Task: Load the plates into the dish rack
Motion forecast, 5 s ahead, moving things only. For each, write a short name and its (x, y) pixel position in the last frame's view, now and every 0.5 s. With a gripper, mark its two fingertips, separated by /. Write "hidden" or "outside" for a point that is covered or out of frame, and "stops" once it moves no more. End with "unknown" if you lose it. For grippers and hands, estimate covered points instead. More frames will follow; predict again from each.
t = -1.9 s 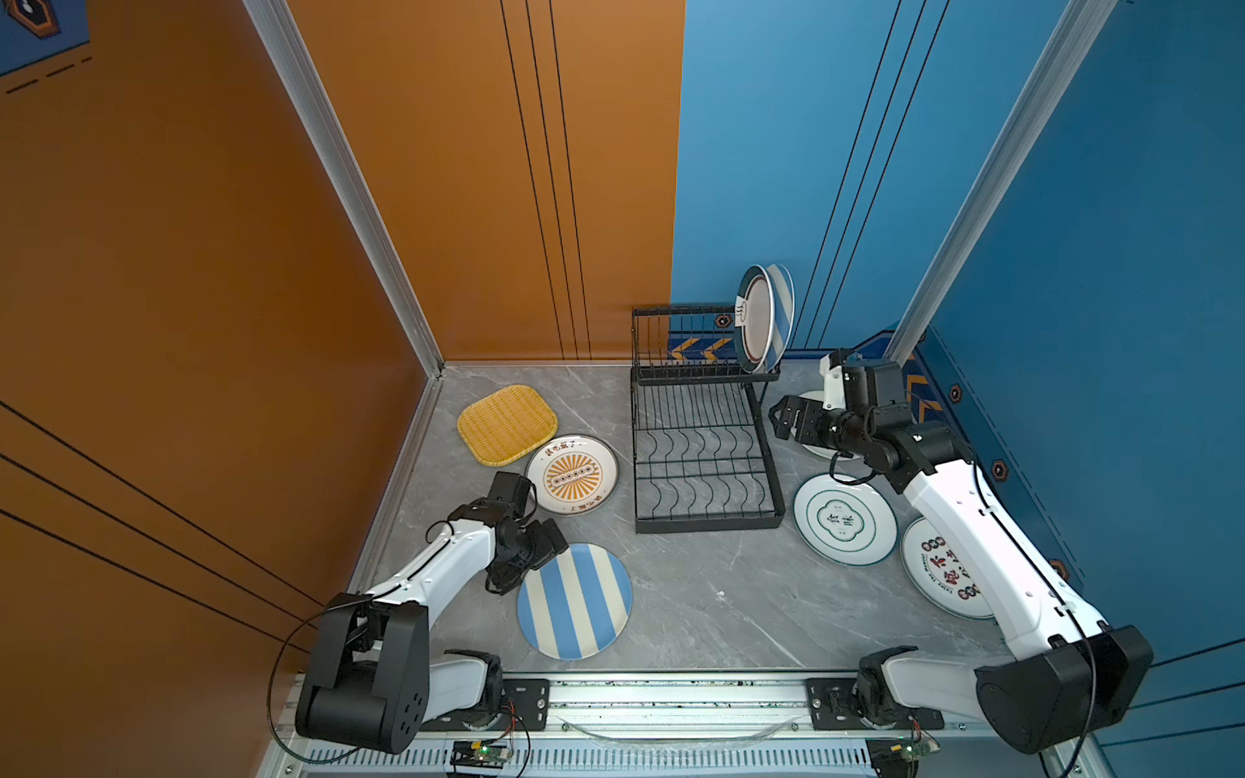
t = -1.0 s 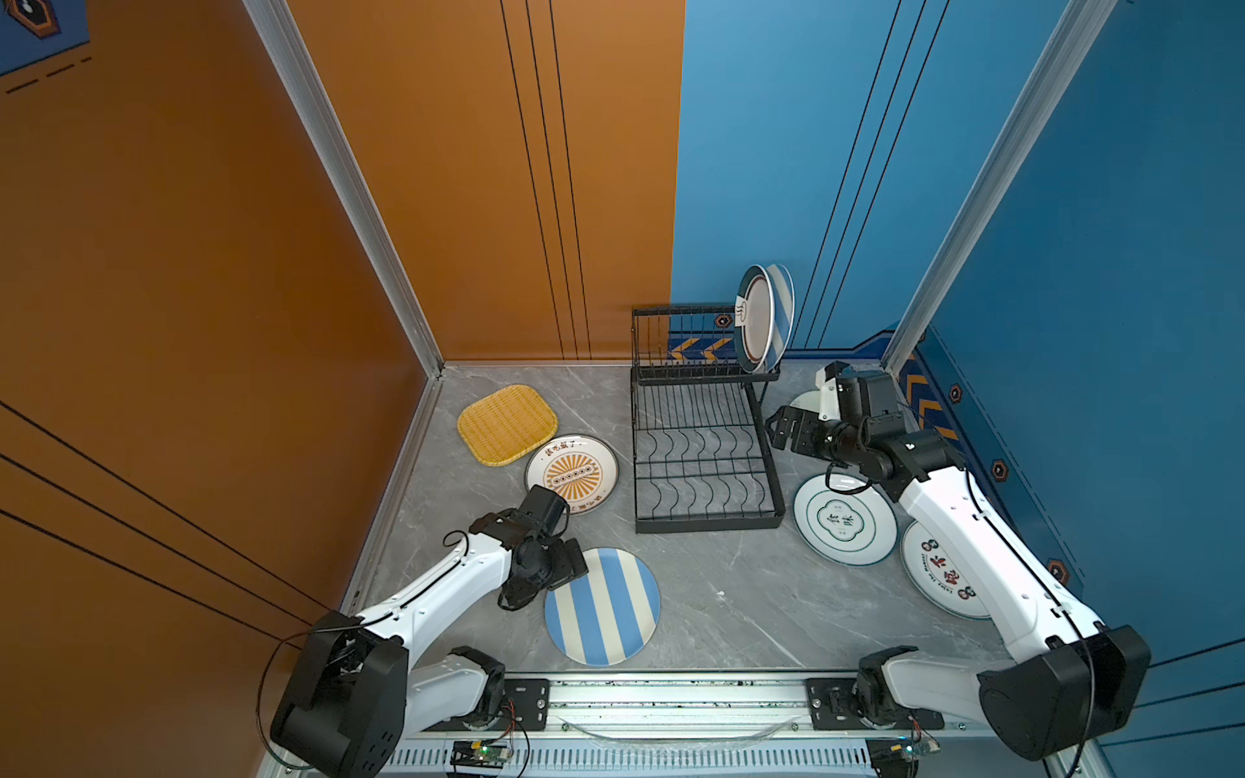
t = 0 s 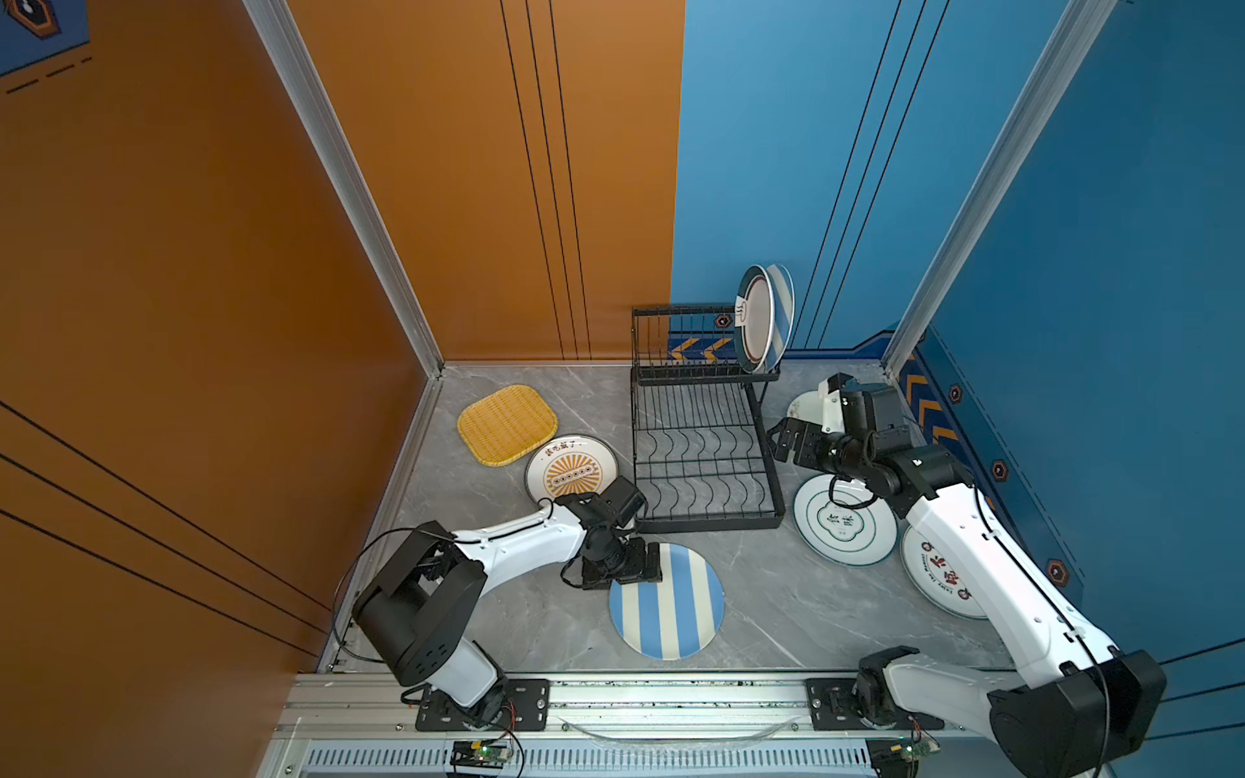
blue and white striped plate: (665, 601) (675, 601) (675, 601) (684, 602) (687, 603) (695, 603) (702, 603) (705, 602) (708, 600) (720, 570) (748, 466)
robot's left gripper: (614, 586)/(662, 579) (618, 591)/(665, 585) (615, 598)/(658, 591) (630, 596)/(662, 591) (634, 598)/(664, 593) (633, 600)/(660, 596) (649, 598)/(674, 595) (651, 597)/(677, 594) (649, 597)/(681, 593) (621, 591)/(664, 584) (605, 557)/(647, 545)
robot's right gripper: (768, 436)/(815, 448) (740, 492)/(783, 500) (721, 569)/(756, 575) (718, 584)/(746, 589) (713, 591)/(737, 597) (713, 592)/(735, 597) (705, 597)/(722, 603) (712, 591)/(725, 596) (723, 590)/(726, 591) (736, 569)/(738, 570) (772, 461)/(775, 461)

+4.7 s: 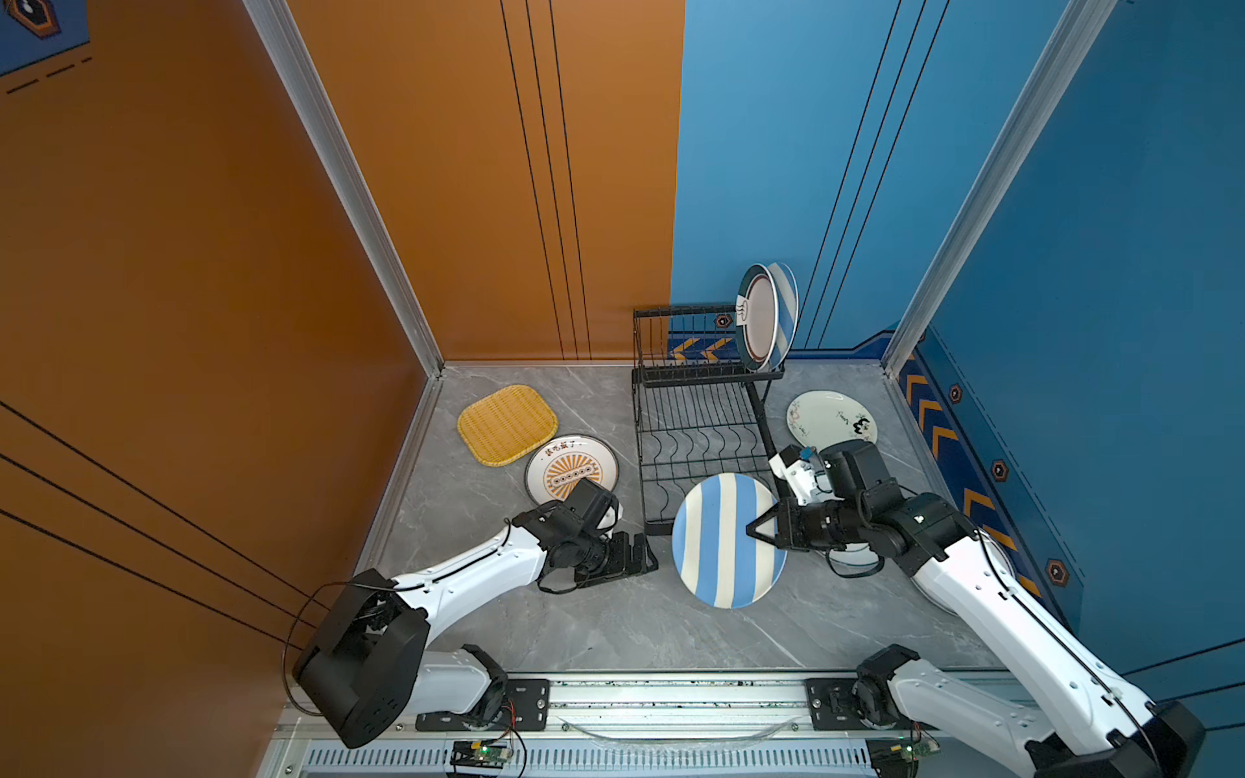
blue and white striped plate: (729, 541) (761, 416) (765, 327) (741, 294) (743, 301) (744, 310) stops
robot's left gripper: (613, 576)/(656, 566) (602, 551)/(644, 539) (591, 540)/(632, 525) (586, 532)/(626, 515) (585, 532)/(625, 515) (585, 532)/(625, 516) (585, 530)/(625, 514) (583, 532)/(624, 516) (585, 533)/(626, 518) (593, 536)/(636, 524) (598, 539)/(641, 529)
robot's right gripper: (750, 530)/(751, 530) (780, 413)/(783, 413) (780, 326)/(783, 326) (754, 294)/(757, 293) (759, 295)/(762, 295) (756, 309)/(759, 308) (752, 319)/(758, 318) (749, 312)/(771, 311) (763, 331)/(797, 331) (820, 413)/(860, 423) (841, 449)/(881, 469)

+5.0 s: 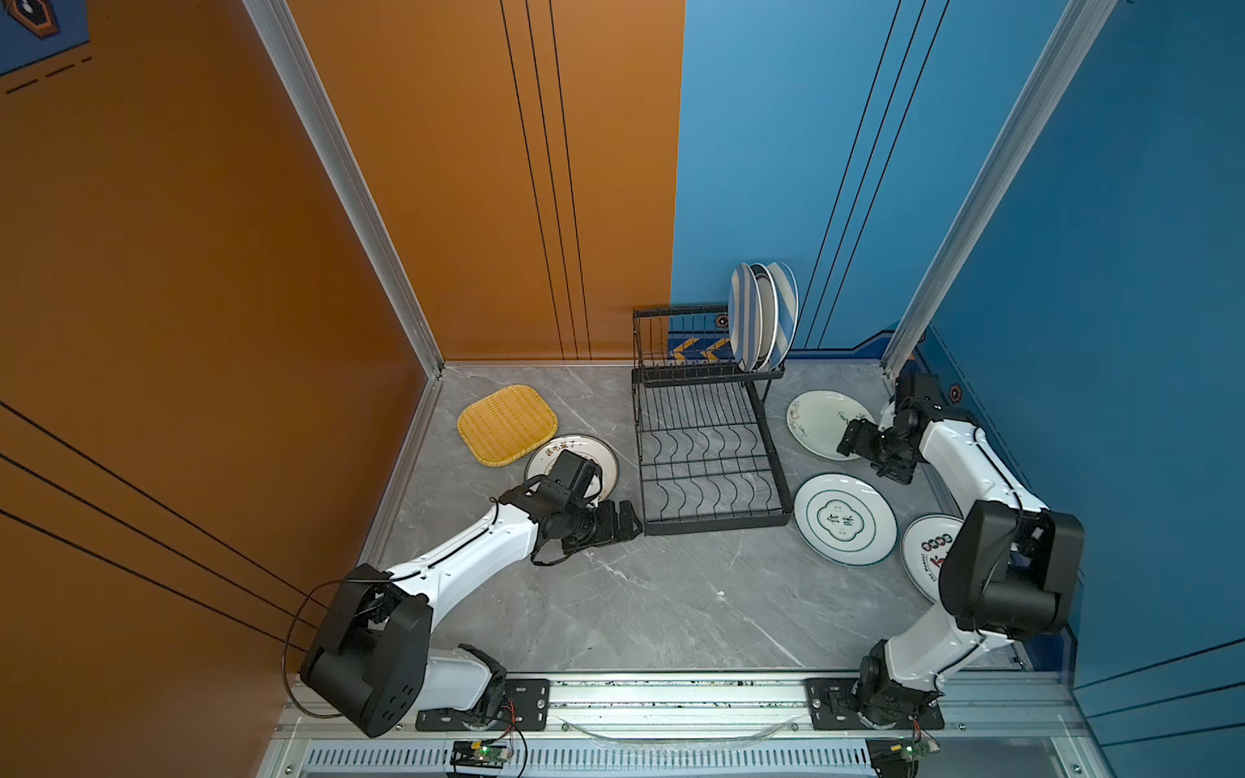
white plate with dark rim and emblem: (844, 519) (844, 519) (844, 519) (844, 519) (843, 526) (840, 555) (835, 584) (833, 593) (825, 596) (806, 598) (784, 598)
robot's right gripper: (839, 449)/(879, 469) (820, 448)/(856, 459) (815, 460)/(847, 466) (820, 461)/(850, 468) (818, 472)/(847, 479) (813, 498)/(844, 504) (798, 526)/(833, 536) (842, 530)/(886, 562) (832, 537)/(873, 571) (795, 545)/(835, 578) (809, 561)/(849, 603)

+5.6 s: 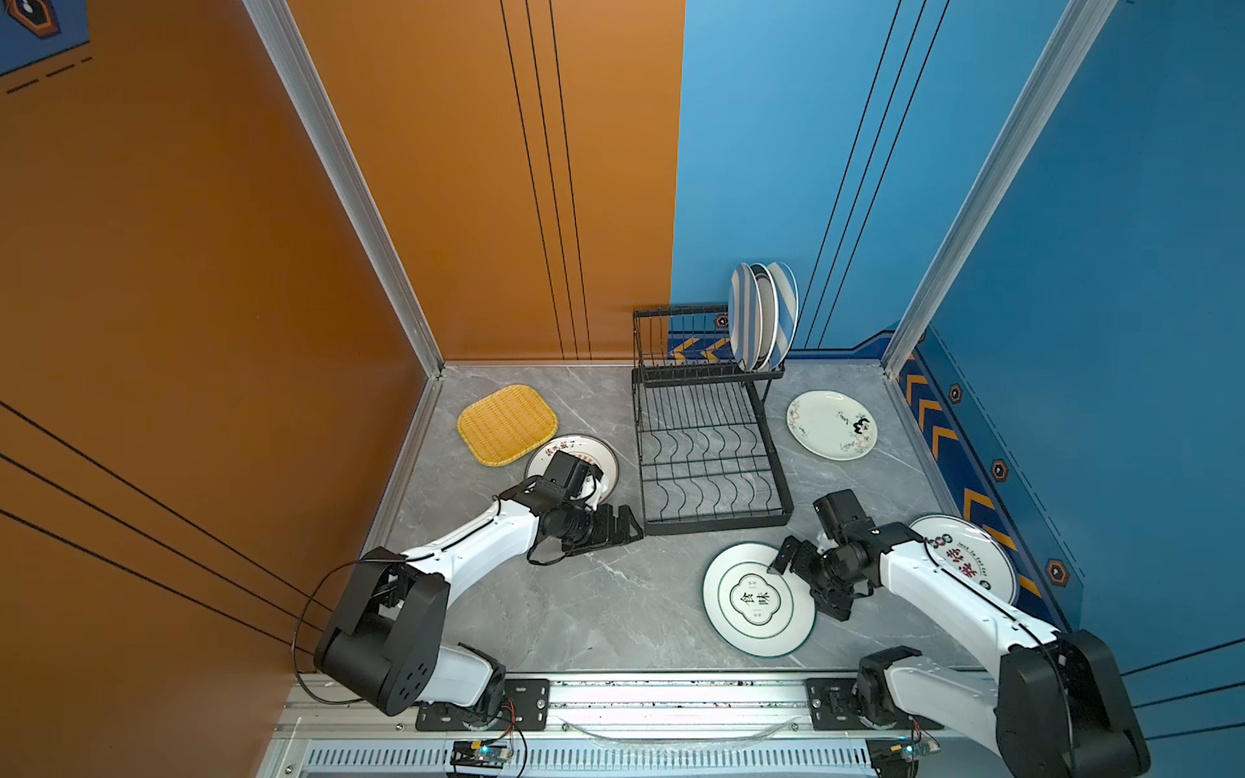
white plate with dark rim and emblem: (759, 599) (720, 591) (714, 591) (704, 591) (690, 589) (687, 583) (687, 564) (680, 520) (680, 503) (685, 490) (687, 480)
robot's left gripper: (602, 544)/(641, 535) (602, 548)/(642, 539) (605, 553)/(645, 545) (609, 557)/(650, 550) (610, 558)/(651, 550) (608, 554)/(649, 546) (610, 550)/(646, 539) (632, 515)/(648, 506) (642, 495)/(645, 494) (647, 484)/(649, 482) (649, 477)/(650, 475)
robot's right gripper: (769, 572)/(811, 605) (725, 572)/(768, 590) (732, 572)/(762, 589) (732, 581)/(750, 592) (733, 594)/(736, 595) (734, 591)/(736, 592) (735, 565)/(737, 566) (727, 527)/(728, 528) (724, 510)/(728, 513) (706, 480)/(716, 490) (707, 472)/(709, 475)

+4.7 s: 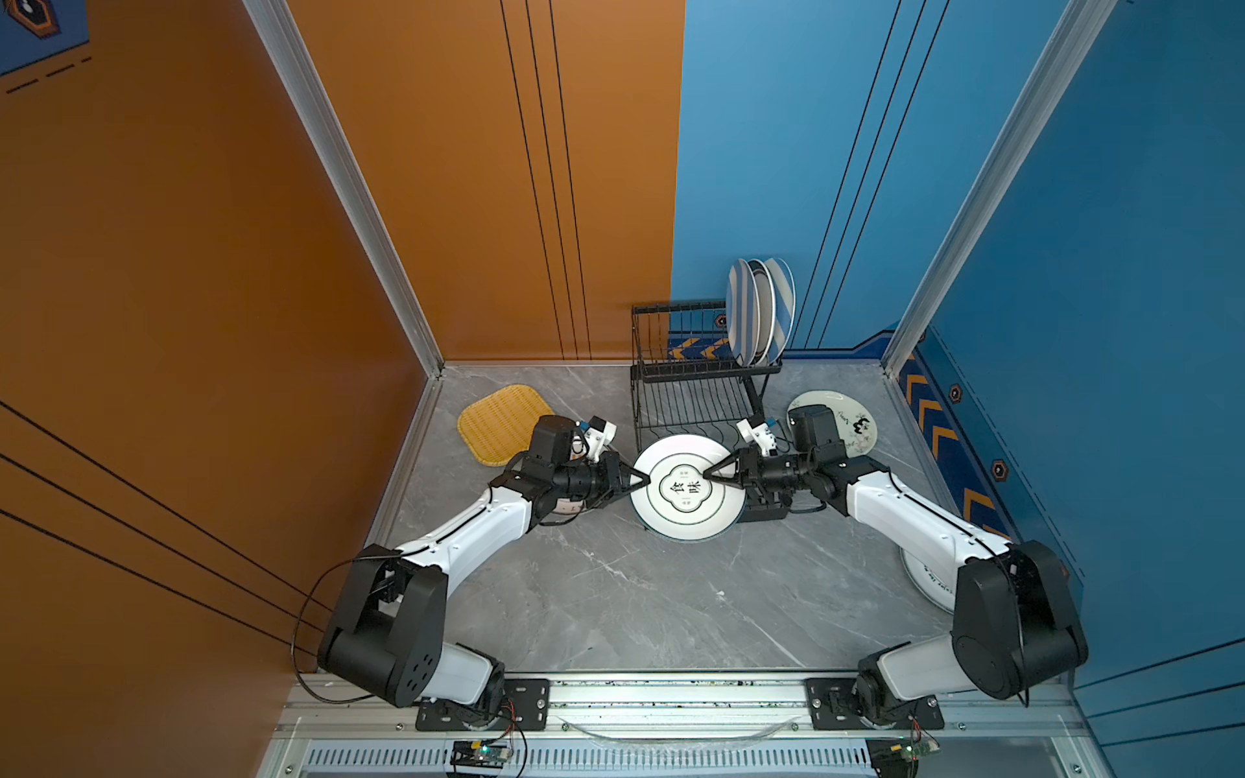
white plate with dark rim and emblem: (687, 486) (687, 477) (712, 429) (732, 370) (733, 330) (725, 311) (730, 301) (726, 309) stops
robot's left gripper: (649, 482)/(650, 481) (646, 479)/(653, 472) (628, 478)/(649, 462) (614, 483)/(643, 466) (611, 486)/(643, 469) (610, 487)/(642, 470) (608, 492)/(641, 474) stops
robot's right gripper: (704, 475)/(711, 484) (708, 469)/(710, 472) (735, 427)/(739, 428) (754, 354)/(760, 353) (755, 308)/(761, 307) (742, 292)/(747, 291) (749, 286)/(755, 285) (738, 302)/(744, 301) (734, 304)/(745, 303) (734, 298)/(759, 295) (742, 295)/(776, 291)

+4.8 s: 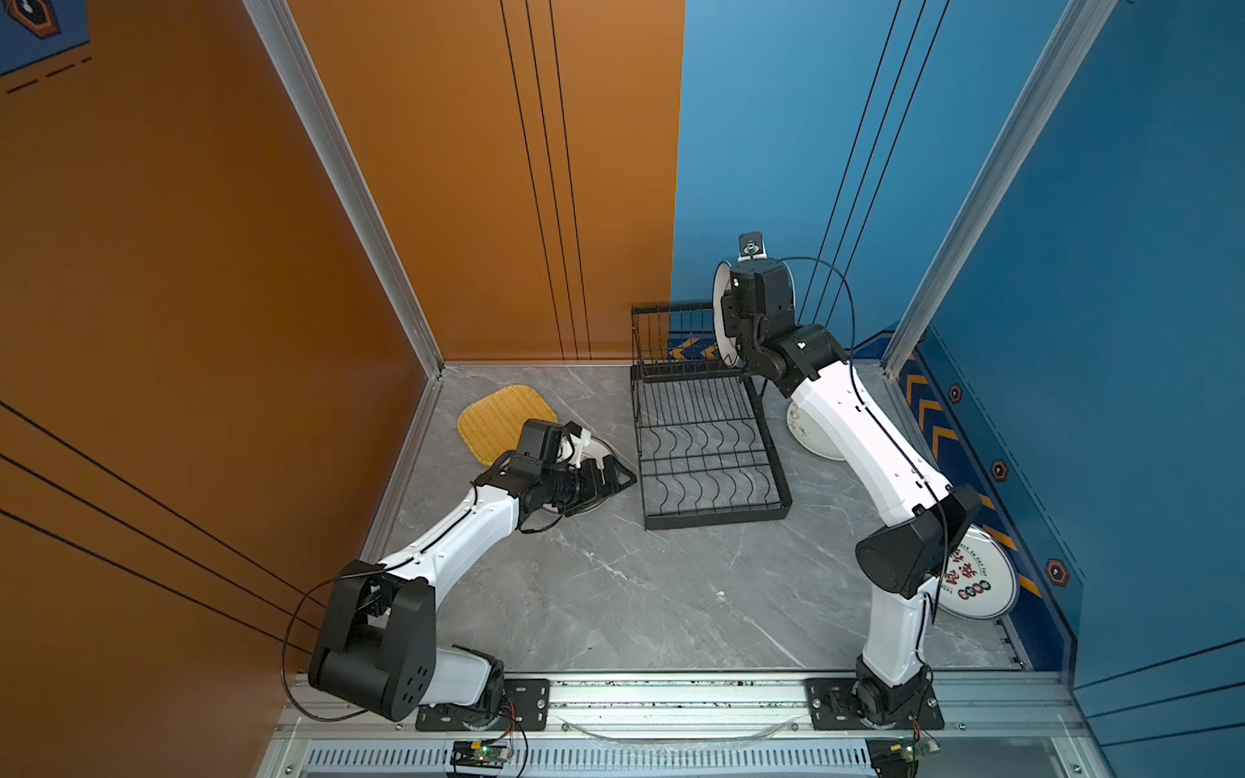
white plate with orange sunburst: (572, 473) (572, 473) (572, 473) (572, 473) (572, 473) (570, 479) (559, 513) (542, 550) (537, 560) (537, 560) (562, 572)
robot's left gripper: (601, 496)/(635, 479) (582, 490)/(620, 474) (576, 434)/(606, 430) (578, 414)/(605, 414) (573, 427)/(602, 429) (570, 433)/(598, 436) (559, 461)/(588, 464) (542, 511)/(574, 513) (487, 518)/(531, 496) (492, 533)/(530, 507) (519, 551)/(558, 526)
robot's right gripper: (743, 292)/(773, 289) (746, 320)/(788, 317) (756, 394)/(798, 395) (773, 405)/(816, 410) (765, 409)/(810, 414) (763, 409)/(808, 415) (761, 412)/(806, 417) (760, 420)/(806, 425) stops

